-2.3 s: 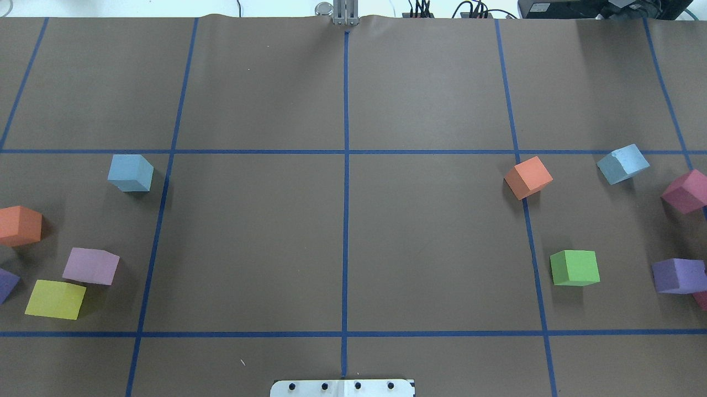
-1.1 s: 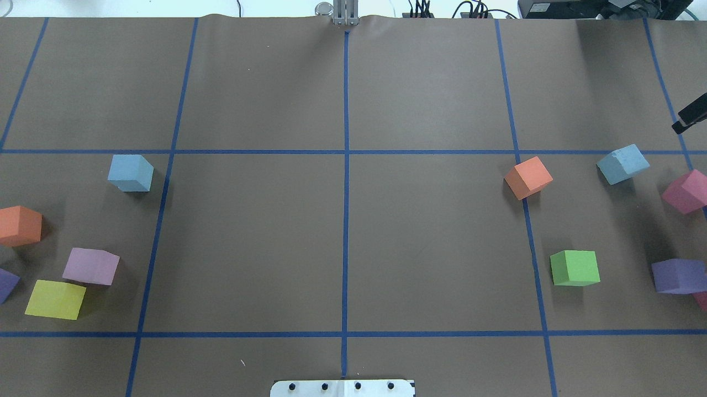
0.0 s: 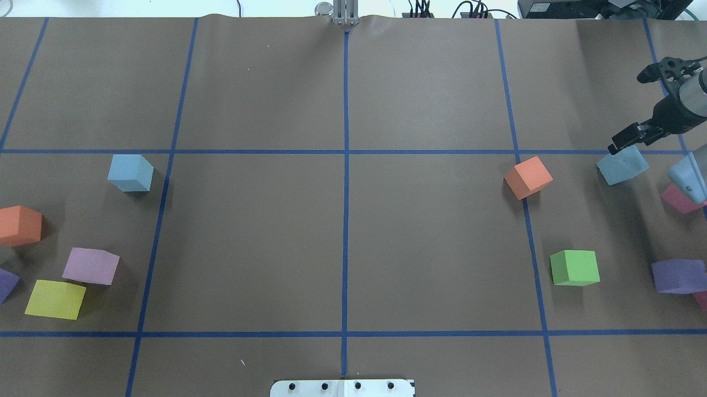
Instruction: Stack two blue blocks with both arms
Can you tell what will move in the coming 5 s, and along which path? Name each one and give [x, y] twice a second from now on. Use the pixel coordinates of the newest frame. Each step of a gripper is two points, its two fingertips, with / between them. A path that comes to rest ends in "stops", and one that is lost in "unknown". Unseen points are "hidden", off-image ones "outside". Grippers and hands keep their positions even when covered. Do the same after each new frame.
light blue block: [623, 164] [623, 164] [623, 164] [622, 164] [617, 163] [606, 149] [528, 126] [455, 144] [408, 171] [382, 197] [364, 209]
robot's left gripper: outside outside outside outside outside outside outside/[23, 143] [83, 151]/[125, 150] [106, 158]/[146, 158] [106, 161]/[145, 161] [108, 165]/[147, 166]
robot's right gripper: [612, 151]/[644, 142] [607, 154]/[639, 145] [610, 168]/[642, 158] [608, 170]/[638, 162] [606, 168]/[626, 161] [580, 140]/[602, 135] [515, 120]/[541, 117] [433, 142]/[460, 142] [387, 177]/[414, 177] [362, 209]/[389, 209] [351, 215]/[377, 216]

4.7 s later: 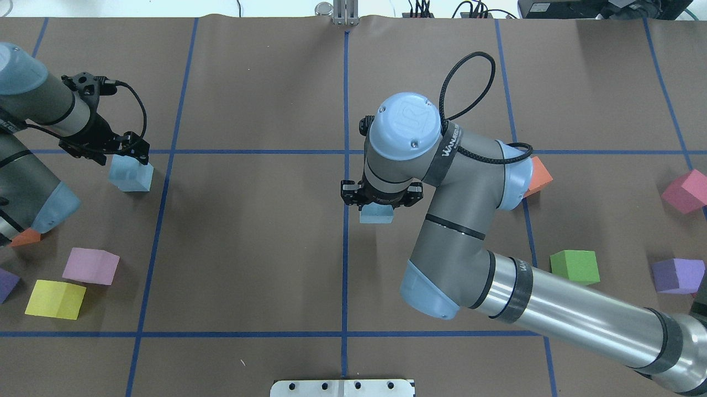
light blue block: [377, 206] [358, 210] [350, 206] [345, 204] stops
light blue block: [130, 173] [130, 173] [130, 173] [130, 173] [135, 172] [169, 154] [216, 148] [301, 175] [336, 190] [346, 195] [349, 197]
robot's left gripper: [106, 162]/[145, 163] [109, 166]/[148, 167] [112, 167]/[150, 167] [115, 169]/[150, 169] [125, 170]/[149, 169] [152, 152]/[177, 151] [225, 150]/[251, 145] [289, 171]/[315, 166] [321, 195]/[347, 191] [335, 200]/[361, 197] [333, 193]/[358, 191]
robot's right gripper: [358, 214]/[384, 214] [347, 214]/[372, 215] [337, 208]/[362, 209] [326, 203]/[362, 205] [323, 184]/[365, 189] [393, 140]/[437, 144] [528, 101]/[571, 100] [620, 78]/[662, 71] [666, 75]/[706, 68] [681, 81]/outside [683, 85]/outside

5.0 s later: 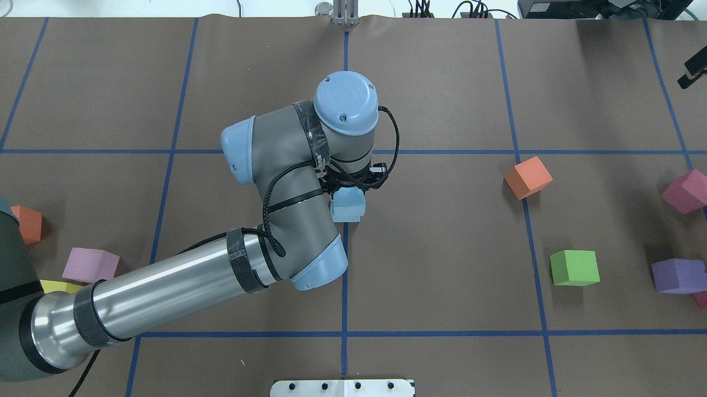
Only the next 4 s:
robot's left gripper: [334, 193]/[359, 191] [331, 192]/[357, 191] [326, 188]/[361, 187] [270, 129]/[317, 128] [92, 70]/[142, 77] outside outside outside outside
robot's right gripper: [683, 85]/outside [683, 85]/outside [683, 85]/outside [684, 88]/outside [685, 89]/outside [687, 87]/outside [698, 79]/outside outside outside

